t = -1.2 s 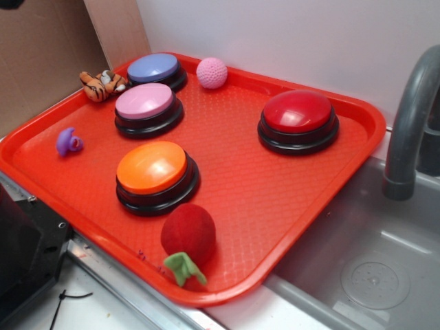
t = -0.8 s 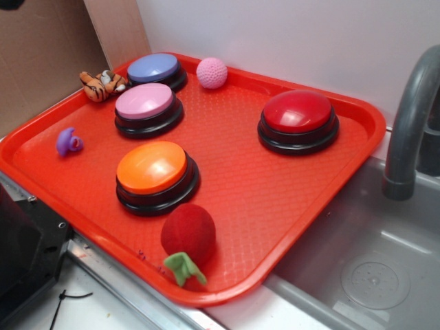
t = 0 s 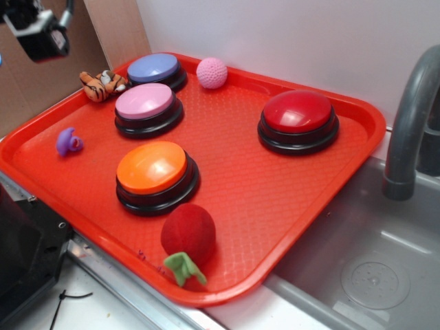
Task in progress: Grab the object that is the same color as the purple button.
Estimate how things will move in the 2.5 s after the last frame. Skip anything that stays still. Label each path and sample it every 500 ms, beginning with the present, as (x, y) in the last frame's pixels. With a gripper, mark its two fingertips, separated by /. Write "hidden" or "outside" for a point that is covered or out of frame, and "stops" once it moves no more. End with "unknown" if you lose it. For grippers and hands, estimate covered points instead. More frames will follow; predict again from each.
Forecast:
small purple toy: (69, 142) (69, 142) (69, 142) (65, 133) (58, 119) (52, 108)
robot's right gripper: outside/(54, 59) (27, 105)/(79, 89) (47, 135)/(95, 120) (54, 149)/(90, 138) (55, 148)/(83, 140) (51, 96)/(81, 93)

